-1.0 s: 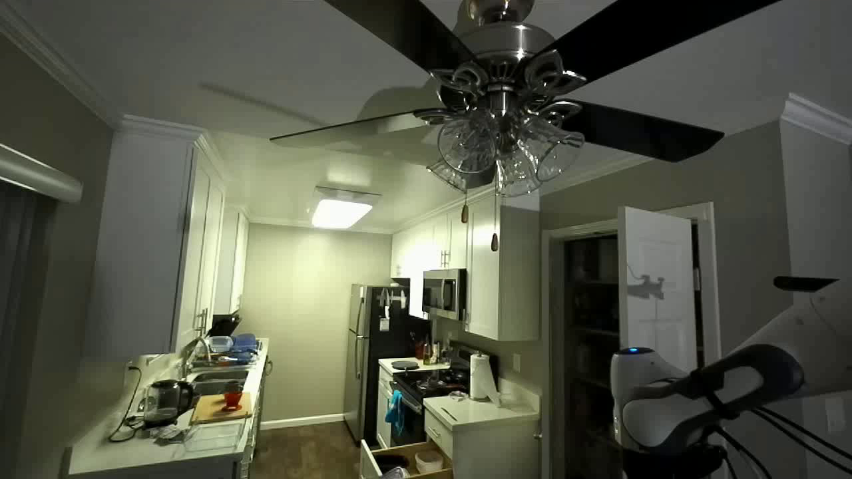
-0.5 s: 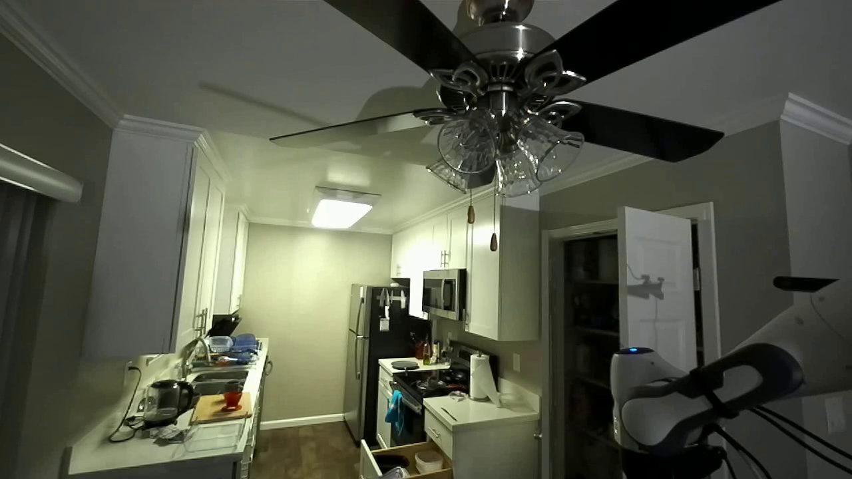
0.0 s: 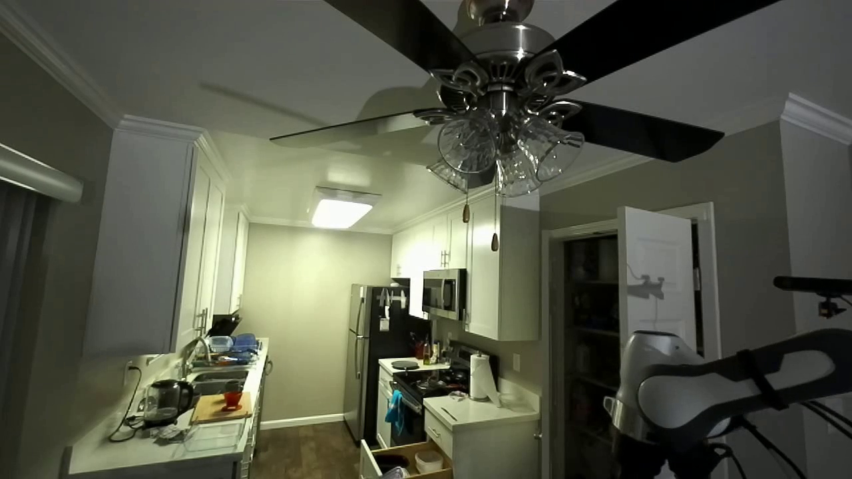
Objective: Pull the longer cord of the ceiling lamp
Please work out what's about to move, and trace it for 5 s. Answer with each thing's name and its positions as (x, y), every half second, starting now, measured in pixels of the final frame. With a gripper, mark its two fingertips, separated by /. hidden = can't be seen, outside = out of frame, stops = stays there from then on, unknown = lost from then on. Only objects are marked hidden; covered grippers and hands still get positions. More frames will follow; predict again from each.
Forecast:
black robot gripper: outside (594, 475)/(599, 473) (537, 408)/(541, 386) (510, 343)/(518, 326) (483, 277)/(496, 267) (468, 225)/(483, 220) (487, 230)/(500, 227) (473, 247)/(495, 245) stops

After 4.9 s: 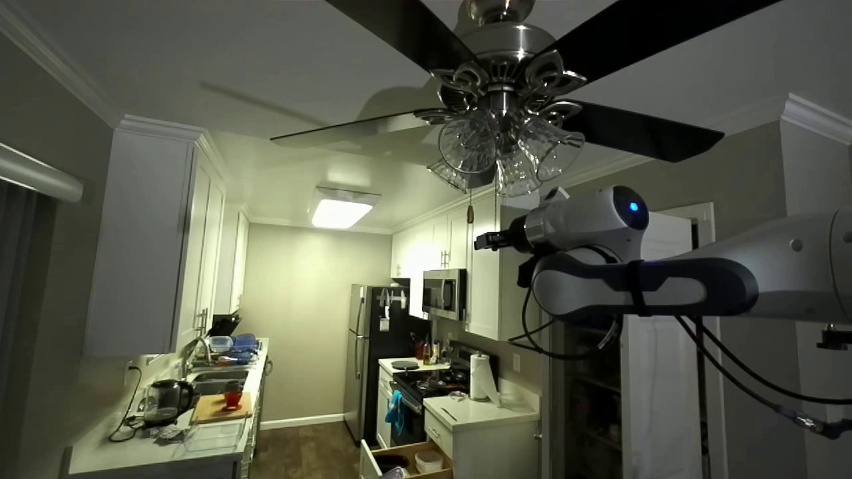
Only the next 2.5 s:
longer pull cord with wooden pendant: (495, 221) (495, 221) (496, 224) (497, 226) (485, 219) (474, 212)
black robot gripper: (474, 243)/(497, 242) (484, 244)/(490, 242) (486, 246)/(491, 245) (489, 256)/(495, 254) (485, 286)/(491, 279) (480, 316)/(488, 304)

